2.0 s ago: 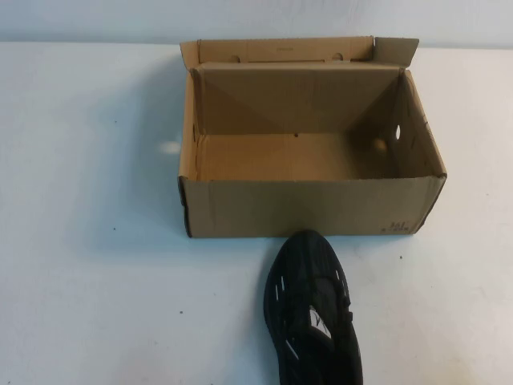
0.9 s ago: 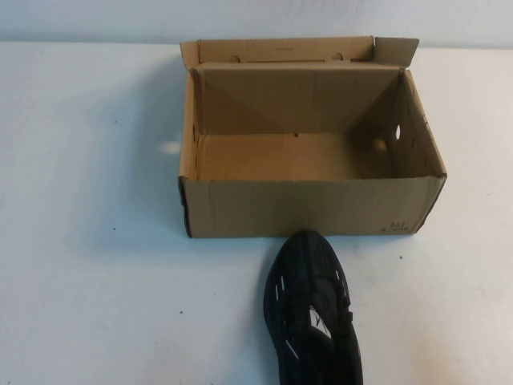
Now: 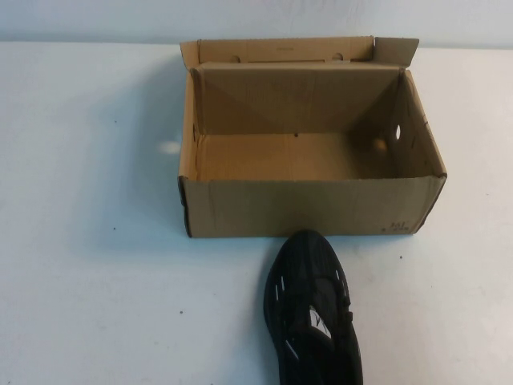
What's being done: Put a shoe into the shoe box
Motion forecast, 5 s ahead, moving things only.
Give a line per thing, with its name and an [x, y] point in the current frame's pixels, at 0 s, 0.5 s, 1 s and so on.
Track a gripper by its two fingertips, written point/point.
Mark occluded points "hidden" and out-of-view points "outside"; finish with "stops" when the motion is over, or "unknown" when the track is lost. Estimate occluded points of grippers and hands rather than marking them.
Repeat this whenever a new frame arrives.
robot's right gripper: outside outside outside outside outside [466, 255]/[466, 255] [385, 299]/[387, 296] [344, 325]/[363, 296] [324, 328]/[344, 295] [318, 348]/[332, 307] [317, 345]/[332, 308]

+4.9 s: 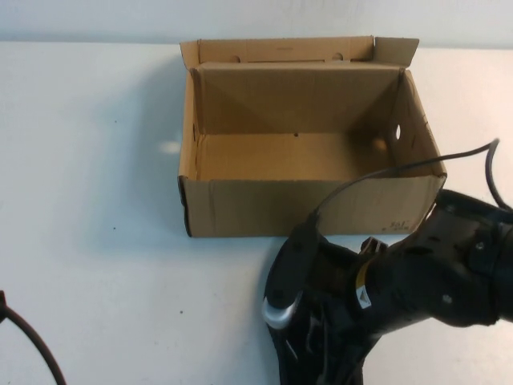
black sneaker: [314, 329] [298, 338] [277, 335] [234, 285] [191, 235] [174, 222] [162, 211] [178, 184] [194, 173] [206, 171] [229, 162]
brown cardboard shoe box: [309, 140] [309, 140] [309, 140] [306, 140] [303, 140] [302, 140] [302, 138] [301, 133] stops
robot's left gripper: outside outside [5, 324]/[5, 324] outside/[35, 303] [27, 264]/[73, 334] [55, 235]/[98, 301] [65, 218]/[92, 294] [44, 194]/[58, 223] [46, 171]/[57, 192] [112, 175]/[119, 193] [183, 173]/[193, 191]
robot's right gripper: [318, 347]/[332, 309] [322, 330]/[327, 316] [286, 299]/[290, 293] [256, 196]/[263, 192] [236, 183]/[242, 181] [214, 168]/[221, 166] [209, 165]/[215, 163] [237, 112]/[244, 109] [241, 116]/[247, 113] [245, 120]/[251, 117] [281, 109]/[287, 108]

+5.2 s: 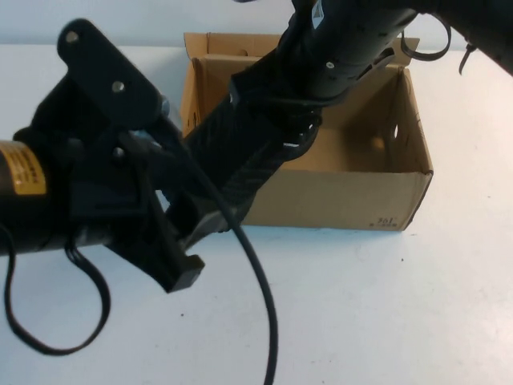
black sneaker: [240, 157] [231, 165] [224, 164] [226, 166] [220, 170] [209, 173] [178, 176] [176, 247] [192, 235] [207, 223] [215, 215]
robot's left gripper: [197, 179]/[223, 216] [197, 155]/[237, 203] [212, 152]/[253, 199] [231, 164]/[237, 171] [231, 168]/[235, 172] [204, 151]/[208, 156] [118, 156]/[122, 163] [102, 238]/[104, 247] [114, 238]/[117, 246] [179, 215]/[181, 222] [167, 195]/[168, 201]
robot's right gripper: [282, 111]/[288, 109] [277, 121]/[283, 119] [269, 127]/[275, 125] [269, 129]/[275, 128] [253, 134]/[276, 128] [212, 46]/[256, 18] [258, 10]/outside [267, 192]/[278, 132] [293, 200]/[303, 136] [333, 273]/[340, 213] [340, 251]/[350, 193]

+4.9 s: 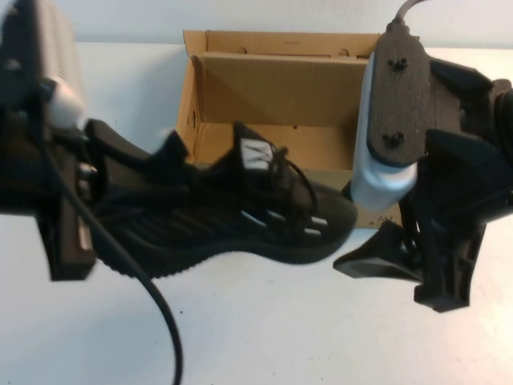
black sneaker: [216, 213] [210, 223] [212, 216] [209, 207] [205, 213] [217, 230] [272, 194] [283, 142] [287, 106] [304, 129] [294, 139]
robot's left gripper: [184, 200]/[185, 206] [165, 207]/[166, 213] [169, 202]/[170, 208] [169, 195]/[170, 200] [166, 196]/[167, 202] [169, 180]/[174, 207] [127, 103]/[158, 168] [49, 168]/[49, 168] [63, 217]/[63, 217] stops
robot's right gripper: [345, 262]/[354, 203] [301, 249]/[316, 186] [278, 229]/[297, 164] [277, 204]/[299, 139] [258, 214]/[269, 180] [268, 209]/[269, 205] [306, 196]/[307, 193] [335, 64]/[336, 61] [309, 88]/[311, 86] [317, 111]/[318, 109] [306, 110]/[316, 97]

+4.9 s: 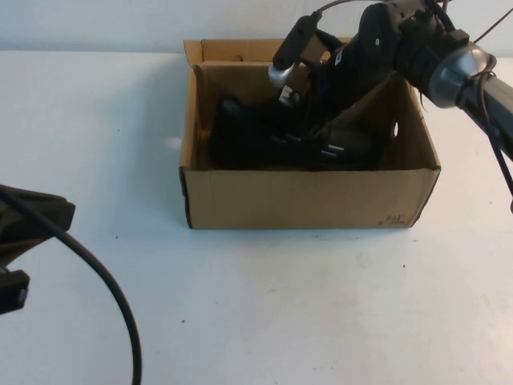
black sneaker: [295, 140] [292, 136] [291, 130] stops
robot's left gripper: [62, 213]/[62, 213] [64, 257]/[64, 257] outside outside outside outside outside outside outside outside outside
robot's right gripper: [310, 112]/[314, 106] [318, 38]/[330, 26] outside outside outside outside outside outside outside outside outside

